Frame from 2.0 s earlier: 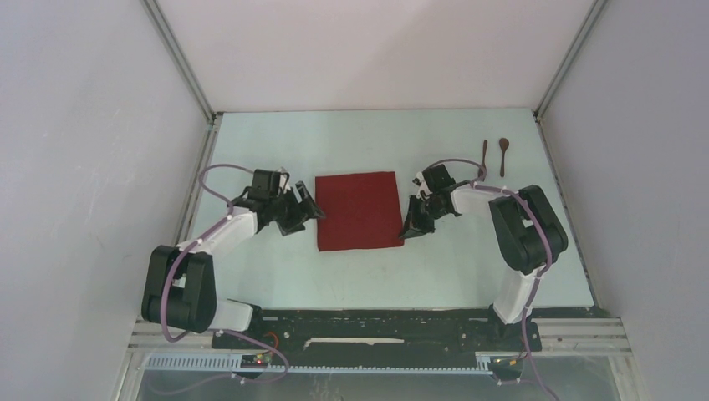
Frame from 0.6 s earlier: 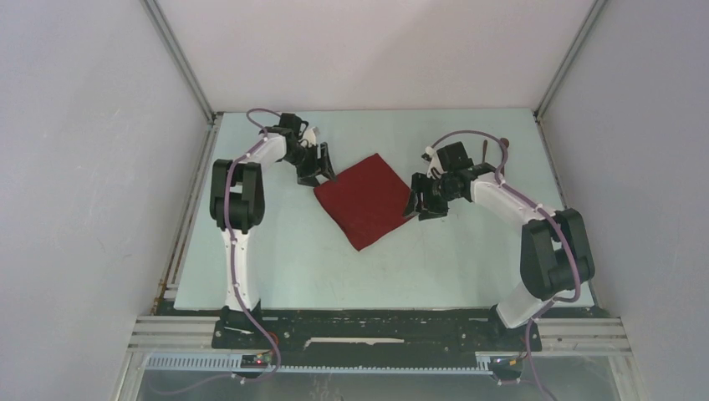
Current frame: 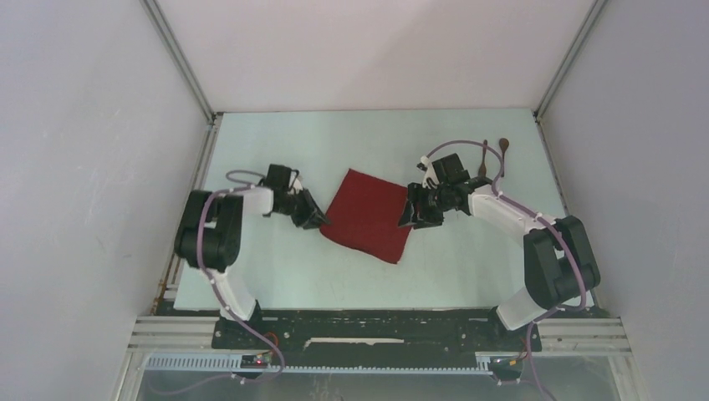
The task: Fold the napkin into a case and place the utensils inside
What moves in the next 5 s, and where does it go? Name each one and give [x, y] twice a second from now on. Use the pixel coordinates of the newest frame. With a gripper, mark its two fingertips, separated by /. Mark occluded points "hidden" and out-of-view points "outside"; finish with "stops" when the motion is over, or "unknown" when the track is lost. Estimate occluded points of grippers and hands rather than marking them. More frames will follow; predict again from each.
dark red napkin: [369, 216] [380, 226] stops
robot's left gripper: [327, 225]/[330, 222] [327, 253]/[343, 241] [338, 263]/[346, 258] [344, 263]/[349, 259] [346, 261]/[346, 260] [342, 259]/[342, 259] [339, 264]/[339, 264] [333, 266]/[338, 264] [346, 252]/[347, 251] [342, 257]/[350, 252] [351, 206]/[357, 199]
robot's right gripper: [399, 225]/[412, 227] [409, 243]/[426, 246] [424, 247]/[435, 251] [427, 250]/[431, 252] [426, 252]/[426, 252] [426, 252]/[426, 252] [424, 254]/[424, 254] [425, 255]/[428, 256] [399, 242]/[411, 246] [403, 237]/[418, 245] [378, 180]/[390, 193]

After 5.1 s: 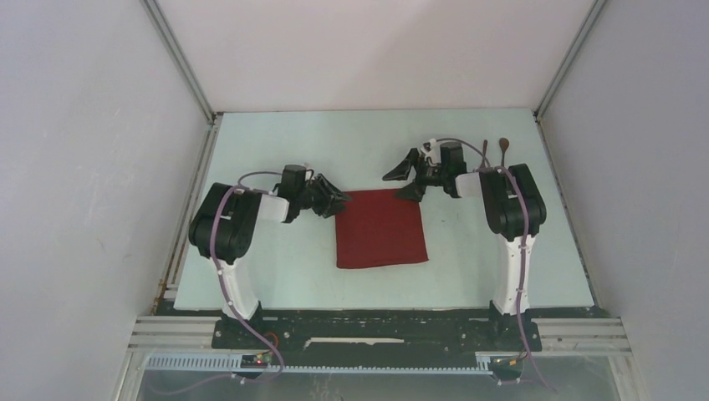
robot's left gripper: [345, 207]/[350, 198] [343, 184]/[353, 171] [343, 192]/[353, 178] [336, 185]/[348, 172] [345, 234]/[351, 226] [348, 235]/[357, 228] [347, 250]/[355, 243] [344, 250]/[356, 240] [335, 255]/[349, 247] [352, 262]/[356, 258] [351, 276]/[364, 266]
robot's right gripper: [386, 178]/[395, 193] [397, 165]/[408, 180] [399, 175]/[408, 191] [377, 185]/[393, 194] [360, 187]/[369, 203] [328, 189]/[337, 203] [326, 188]/[337, 202] [332, 165]/[346, 177] [402, 202]/[422, 211] [429, 248]/[438, 253] [433, 245]/[445, 251]

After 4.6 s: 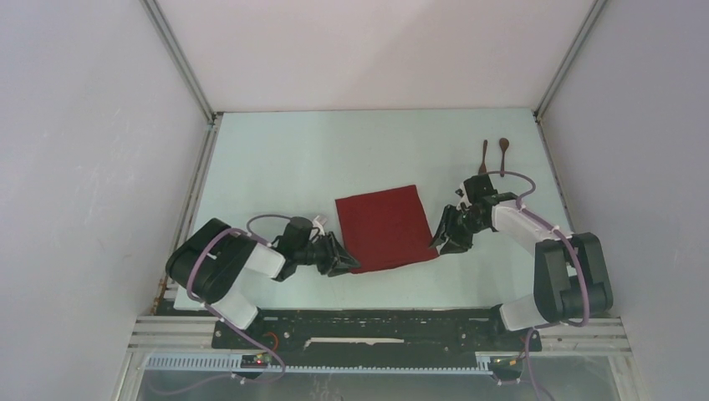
robot's right gripper: [430, 247]/[440, 252] [434, 245]/[445, 251] [434, 248]/[443, 253] [434, 250]/[440, 254] [433, 252]/[433, 252] [402, 237]/[402, 237] [360, 220]/[360, 220] [348, 214]/[348, 214] [344, 209]/[344, 209] [342, 208]/[342, 208] [338, 209]/[338, 209]

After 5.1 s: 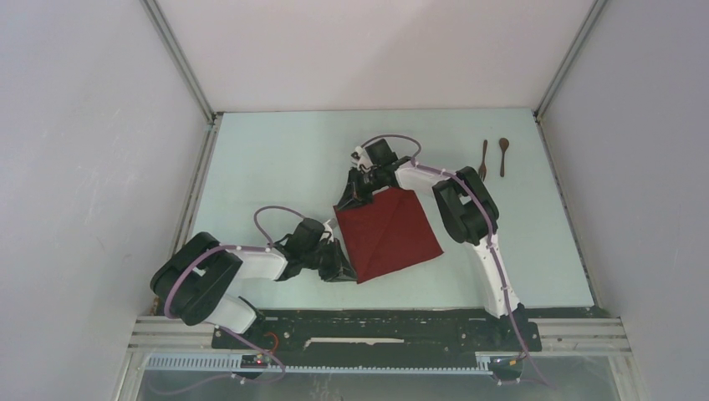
robot's left gripper: [358, 277]/[358, 277] [342, 262]/[347, 259] [350, 209]/[351, 208] [342, 212]/[342, 212] stops
robot's right gripper: [337, 210]/[337, 210] [335, 194]/[345, 201] [380, 171]/[391, 181] [377, 179]/[388, 190] [383, 177]/[393, 188] [381, 177]/[391, 188] [369, 186]/[384, 193] [344, 259]/[355, 267] [338, 257]/[348, 263] [336, 259]/[362, 255] [361, 276]/[371, 271]

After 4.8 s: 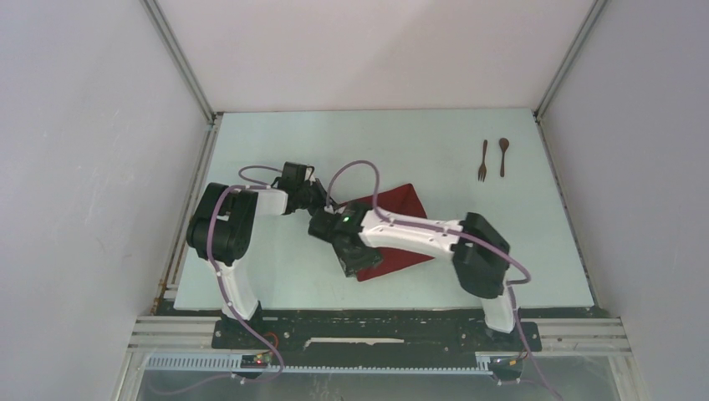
dark red napkin: [388, 233] [388, 233] [388, 233] [388, 232] [388, 231] [388, 229] [387, 228] [386, 228] [351, 237] [246, 242] [286, 250]
robot's left gripper: [343, 211]/[343, 211] [343, 210]/[343, 210] [343, 210]/[343, 210] [343, 210]/[343, 210] [341, 211]/[343, 209] [321, 225]/[333, 209] [336, 227]/[343, 210] [341, 219]/[343, 212] [323, 214]/[323, 214] [241, 182]/[241, 182] [319, 212]/[319, 212]
robot's right gripper: [359, 273]/[374, 266] [354, 276]/[366, 269] [354, 277]/[364, 271] [360, 276]/[367, 272] [363, 272]/[363, 272] [364, 266]/[364, 266] [362, 263]/[362, 263] [362, 261]/[362, 261] [345, 268]/[345, 268] [255, 266]/[255, 266] [341, 269]/[341, 269]

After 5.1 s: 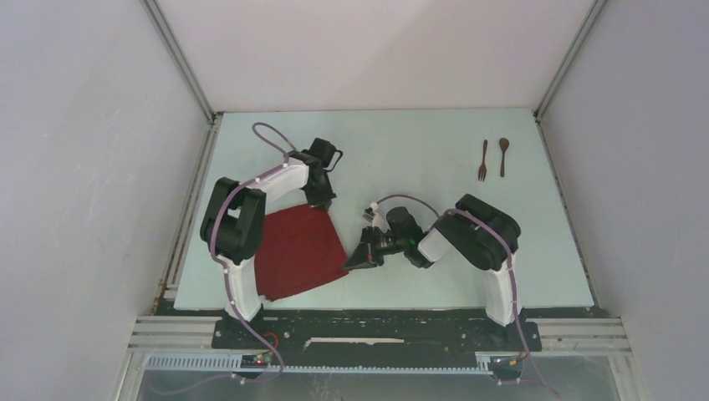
dark red napkin: [297, 251] [303, 246] [304, 246] [304, 246] [305, 246] [307, 246] [306, 246] [306, 246] [309, 248] [316, 251] [316, 251]
robot's left gripper: [325, 208]/[325, 208] [318, 193]/[342, 187] [341, 262]/[353, 262] [345, 267]/[351, 267] [350, 267]/[350, 267] [355, 266]/[355, 266] [349, 261]/[359, 261] [304, 233]/[313, 228] [290, 219]/[297, 213] [293, 217]/[296, 213] [285, 215]/[285, 214]
robot's right gripper: [343, 268]/[343, 268] [362, 269]/[375, 270] [357, 270]/[362, 271] [356, 269]/[358, 270] [357, 270]/[357, 270] [357, 270]/[357, 270] [361, 271]/[368, 273] [348, 262]/[358, 264] [355, 271]/[355, 271] [363, 248]/[379, 250] [316, 205]/[330, 211]

